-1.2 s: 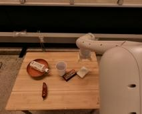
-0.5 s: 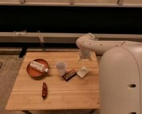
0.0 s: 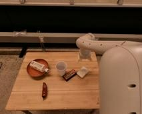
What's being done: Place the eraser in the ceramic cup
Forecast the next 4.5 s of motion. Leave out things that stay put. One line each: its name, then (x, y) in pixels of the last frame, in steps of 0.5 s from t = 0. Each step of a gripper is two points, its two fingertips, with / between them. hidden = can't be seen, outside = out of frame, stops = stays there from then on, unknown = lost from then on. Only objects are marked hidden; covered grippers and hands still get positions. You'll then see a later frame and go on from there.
robot's right gripper: (77, 63)/(91, 61) (77, 63)/(91, 61) (77, 63)/(91, 61) (76, 63)/(89, 60) (69, 67)/(83, 62) (64, 65)/(77, 60) (61, 67)/(74, 61) (61, 67)/(73, 61) (63, 68)/(71, 64) (65, 66)/(66, 65)

